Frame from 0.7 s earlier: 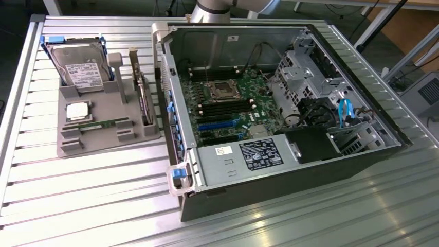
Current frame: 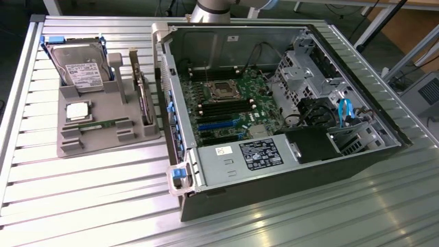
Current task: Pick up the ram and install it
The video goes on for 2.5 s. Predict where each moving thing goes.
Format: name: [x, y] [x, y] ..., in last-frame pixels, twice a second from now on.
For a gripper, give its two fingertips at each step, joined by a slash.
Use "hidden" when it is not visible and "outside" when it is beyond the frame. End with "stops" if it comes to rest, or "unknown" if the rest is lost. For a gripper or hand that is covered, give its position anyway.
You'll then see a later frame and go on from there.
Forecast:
green RAM stick: hidden [311, 0] [318, 1] [314, 9] [301, 22] [282, 38]
black robot gripper: outside outside outside outside [309, 22]/[307, 19] [290, 39]/[288, 35]

